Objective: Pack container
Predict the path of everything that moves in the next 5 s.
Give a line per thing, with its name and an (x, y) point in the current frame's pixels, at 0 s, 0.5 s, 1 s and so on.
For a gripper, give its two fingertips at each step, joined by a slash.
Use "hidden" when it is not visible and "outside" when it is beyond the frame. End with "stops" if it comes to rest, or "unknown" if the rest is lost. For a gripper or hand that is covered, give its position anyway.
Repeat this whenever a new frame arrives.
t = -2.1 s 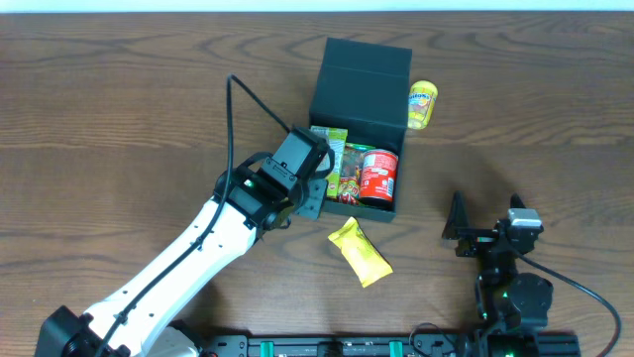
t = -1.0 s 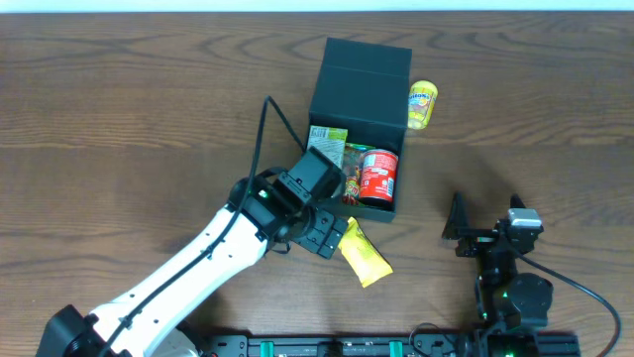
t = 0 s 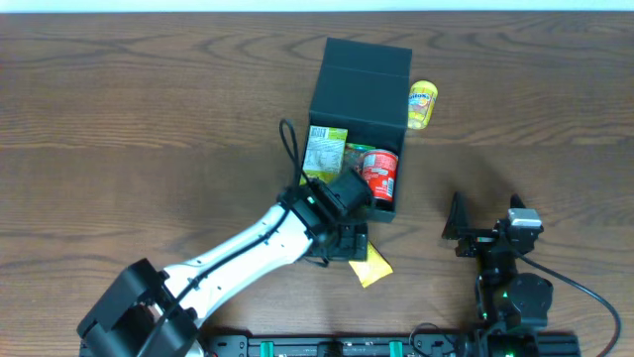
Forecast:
robot's left gripper: (313, 248)/(359, 250) (332, 266)/(375, 250) (340, 257)/(377, 230) (343, 256)/(377, 228) (343, 254)/(378, 229) (342, 255)/(378, 230) (346, 262)/(384, 239) (345, 263)/(379, 242) (348, 261)/(374, 245) (348, 260)/(367, 249) (349, 257)/(360, 251)

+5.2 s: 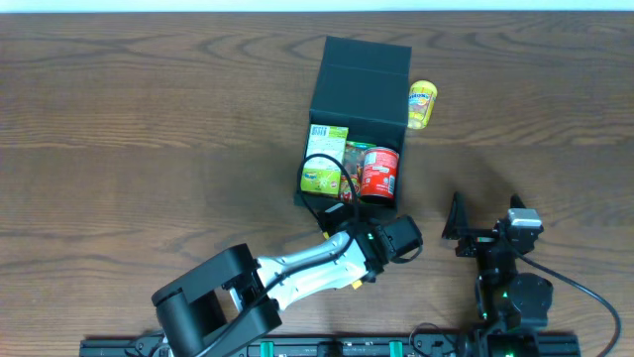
robot's left gripper: (347, 258)/(355, 254) (340, 255)/(348, 253) (323, 247)/(345, 247) (325, 264)/(371, 266) (326, 262)/(369, 260) (325, 258)/(364, 254) (324, 259)/(360, 254) (333, 257)/(353, 254) (338, 256)/(348, 255) (335, 256)/(341, 255) (333, 249)/(337, 249)

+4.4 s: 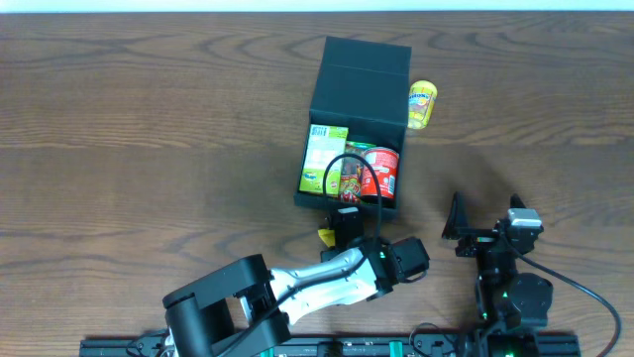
yellow snack packet: (346, 254) (343, 246) (365, 212) (367, 193) (365, 176) (360, 177) stops
robot's left gripper: (338, 255)/(343, 254) (333, 251)/(337, 251) (353, 216)/(358, 217) (357, 169)/(360, 170) (364, 176)/(367, 177) (356, 181)/(360, 183) (356, 169)/(362, 171) (345, 171)/(362, 177) (343, 153)/(365, 159) (359, 168)/(360, 168) (355, 175)/(356, 175)

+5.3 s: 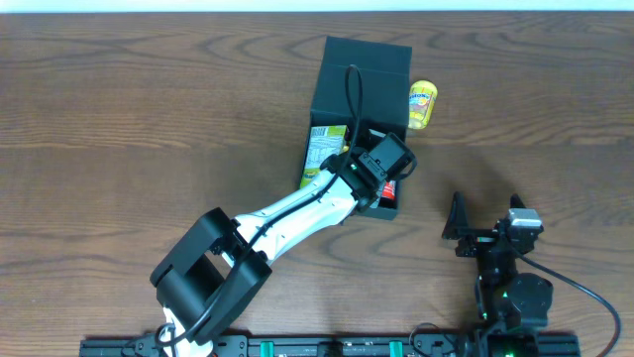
robot's left gripper: (353, 177)/(354, 177) (352, 162)/(353, 162) (336, 161)/(337, 161) (333, 166)/(334, 166) (318, 151)/(319, 151) (212, 149)/(228, 148) (107, 166)/(164, 141) stops
robot's right gripper: (458, 193)/(511, 195) (458, 193)/(511, 195) (458, 193)/(511, 195) (458, 193)/(511, 195) (458, 193)/(511, 195) (458, 193)/(511, 195) (467, 195)/(520, 201) (518, 108)/(581, 127) (444, 64)/(490, 82) (407, 87)/(445, 108) (417, 86)/(454, 110)

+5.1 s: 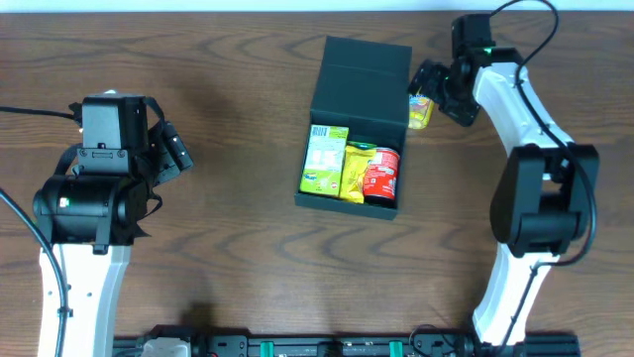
yellow Mentos bottle: (421, 105) (426, 105) (430, 106) (433, 106) (431, 106) (430, 106) (434, 104) (437, 96) (397, 113) (385, 129) (377, 136)
robot's right gripper: (415, 91)/(452, 114) (418, 103)/(456, 125) (420, 103)/(462, 111) (414, 113)/(455, 105) (413, 114)/(453, 103) (419, 115)/(443, 109) (421, 120)/(444, 114) (436, 102)/(461, 92) (388, 139)/(403, 116) (390, 147)/(396, 120) (382, 149)/(385, 125)

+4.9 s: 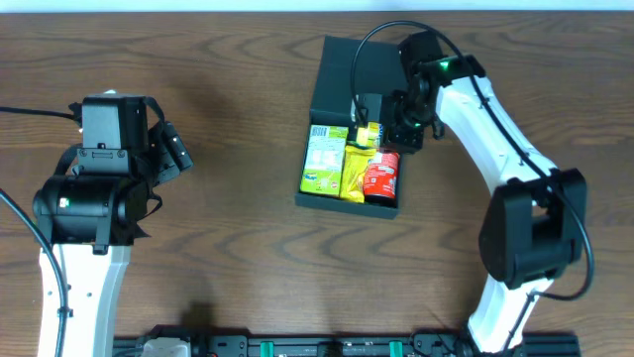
yellow Mentos bottle: (377, 136) (373, 135) (370, 134) (370, 133) (372, 134) (375, 136) (378, 138) (378, 138) (378, 138) (381, 141) (387, 150)
dark box with open lid: (355, 127) (355, 126) (355, 125) (355, 125) (355, 125) (355, 125) (355, 125) (355, 125) (355, 125) (358, 128) (368, 135)
red can: (381, 176) (382, 175) (382, 175) (382, 175) (382, 175) (382, 175) (382, 175) (382, 175) (382, 175) (384, 179) (389, 188)
robot's right gripper: (383, 150)/(386, 125) (380, 152)/(383, 121) (383, 150)/(387, 122) (384, 132)/(394, 105) (381, 112)/(381, 112) (388, 131)/(388, 131) (391, 125)/(391, 125) (418, 123)/(419, 123) (409, 160)/(428, 165) (408, 166)/(408, 166) (411, 182)/(411, 182)

